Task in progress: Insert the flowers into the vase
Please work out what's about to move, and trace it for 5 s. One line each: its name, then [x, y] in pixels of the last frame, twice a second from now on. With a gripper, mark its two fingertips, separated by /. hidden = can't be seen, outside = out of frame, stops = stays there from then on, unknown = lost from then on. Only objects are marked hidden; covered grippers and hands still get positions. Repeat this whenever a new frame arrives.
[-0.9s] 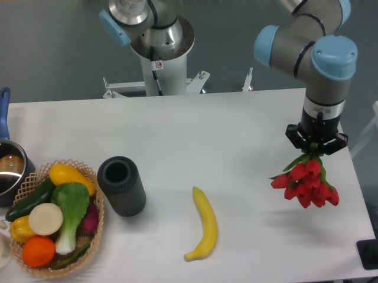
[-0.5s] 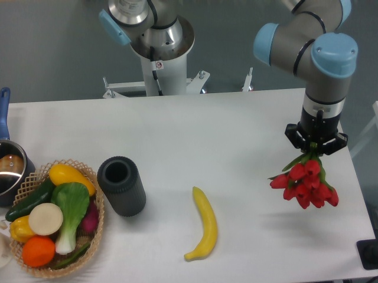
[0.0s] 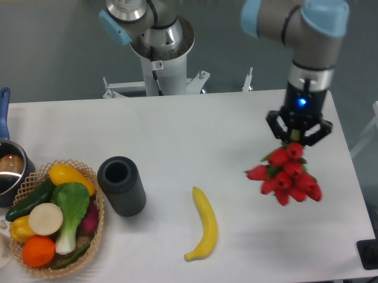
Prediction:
red tulip bouquet: [286, 172] [229, 161] [170, 148] [129, 129] [115, 137] [100, 148] [92, 163] [91, 176] [93, 178] [92, 168] [93, 160]
gripper: [295, 154]/[295, 154] [235, 148]/[235, 148] [182, 153]/[182, 153] [132, 134]/[132, 134] [123, 145]/[123, 145] [105, 153]/[105, 153] [99, 165]/[99, 164] [101, 176]/[100, 175] [105, 178]/[104, 175] [121, 182]/[97, 150] [144, 169]/[117, 142]

